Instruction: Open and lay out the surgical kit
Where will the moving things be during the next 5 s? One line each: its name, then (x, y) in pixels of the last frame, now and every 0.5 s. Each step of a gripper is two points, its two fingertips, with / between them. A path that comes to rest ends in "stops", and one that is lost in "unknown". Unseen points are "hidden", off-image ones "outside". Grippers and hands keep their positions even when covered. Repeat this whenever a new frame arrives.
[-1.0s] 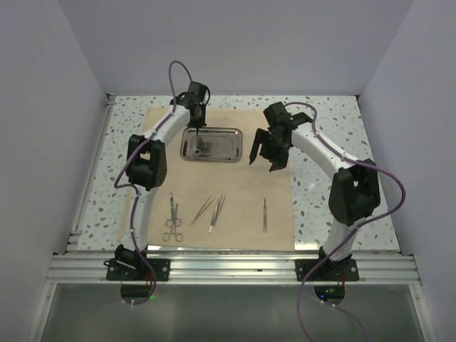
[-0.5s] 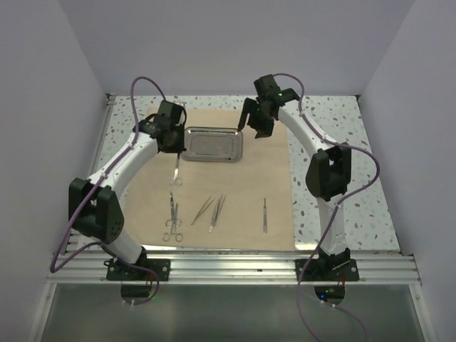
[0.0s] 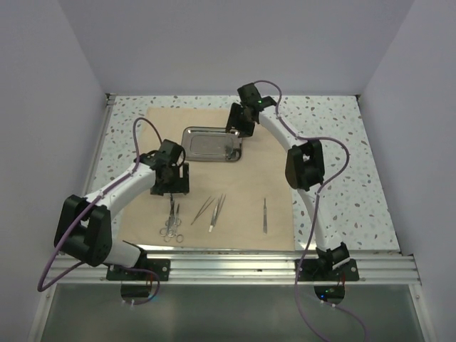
slim steel scalpel handle: (230, 146) (229, 146) (228, 146) (226, 145) (235, 149) (245, 154) (258, 199) (261, 213) stops
robot's left gripper: (164, 194)/(185, 193) (165, 191)/(186, 189) (167, 190)/(187, 190) (166, 190)/(185, 190) (167, 188)/(184, 188) (174, 166)/(191, 166) (199, 149)/(214, 150) (211, 157)/(224, 158) (217, 155)/(224, 156) (221, 156)/(221, 156) (224, 152)/(224, 152)
robot's right gripper: (226, 132)/(238, 137) (223, 134)/(234, 137) (226, 132)/(233, 134) (226, 136)/(227, 136) (230, 140)/(230, 140) (247, 140)/(247, 140) (260, 198)/(260, 198) (260, 198)/(282, 196) (263, 196)/(286, 193) (266, 194)/(289, 191) (269, 181)/(295, 179)

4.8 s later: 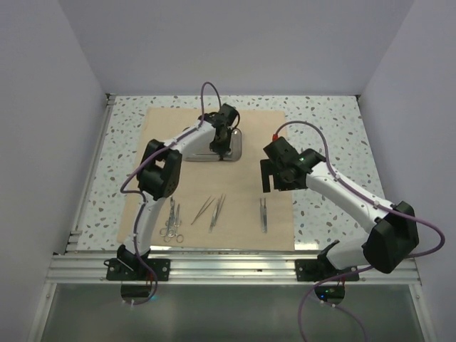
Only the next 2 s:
slim steel scalpel handle: (209, 153) hidden hidden hidden (271, 215)
robot's left gripper: (222, 154)/(222, 154) (235, 172)/(235, 172) (267, 220)/(268, 220) (262, 201)/(280, 200) (166, 169)/(193, 165)
robot's right gripper: (269, 189)/(294, 187) (278, 171)/(306, 173) (302, 191)/(331, 196) (313, 195)/(341, 202) (311, 192)/(339, 195)

